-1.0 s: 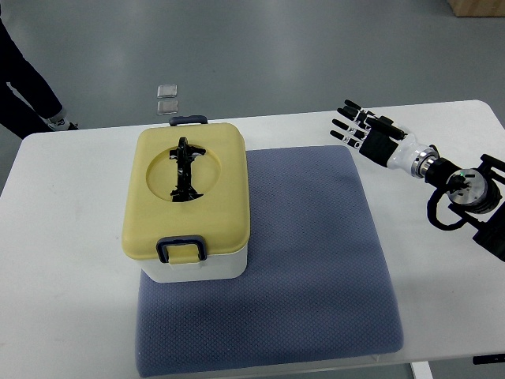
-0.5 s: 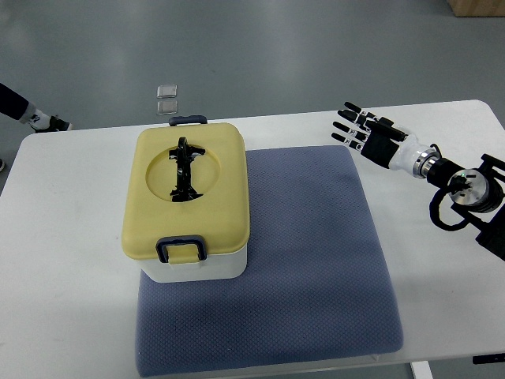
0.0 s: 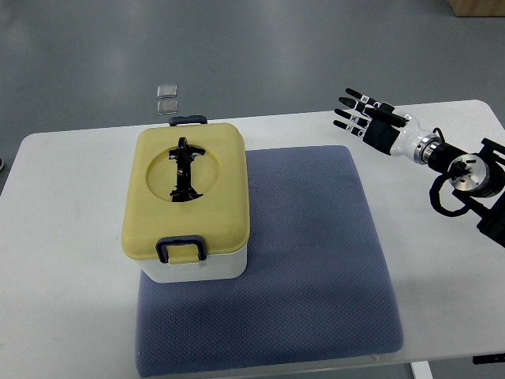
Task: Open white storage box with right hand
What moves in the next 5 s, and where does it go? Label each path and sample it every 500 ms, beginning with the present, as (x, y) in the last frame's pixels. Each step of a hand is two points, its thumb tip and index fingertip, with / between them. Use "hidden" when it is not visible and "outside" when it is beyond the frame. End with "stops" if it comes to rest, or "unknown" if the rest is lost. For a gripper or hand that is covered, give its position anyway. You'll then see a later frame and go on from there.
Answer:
yellow box lid with black handle: (187, 189) (187, 189) (187, 189) (187, 189) (187, 189) (187, 189) (187, 189) (182, 181) (169, 160) (178, 121) (291, 115)
right five-fingered robot hand: (368, 111)/(346, 91) (334, 85)/(311, 49) (260, 105)/(221, 44) (219, 130)/(144, 93) (205, 176)/(126, 163) (204, 180)/(128, 168) (199, 172)/(144, 167) (192, 155)/(163, 158) (187, 121)/(160, 122) (202, 73)/(177, 73) (310, 70)/(284, 73)

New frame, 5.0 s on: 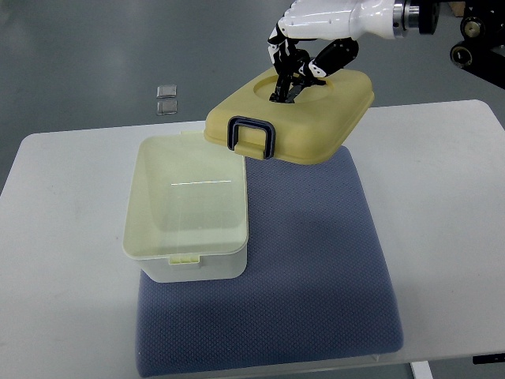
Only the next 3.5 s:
yellow box lid with black handle: (290, 114) (331, 142) (325, 178) (319, 206) (321, 212) stops
right five-fingered robot hand: (310, 70)/(284, 73) (346, 108)/(323, 107) (349, 148)/(324, 145) (339, 181)/(299, 163) (347, 184)/(289, 143) (345, 155)/(300, 122) (344, 125)/(311, 101) (343, 107)/(317, 88)

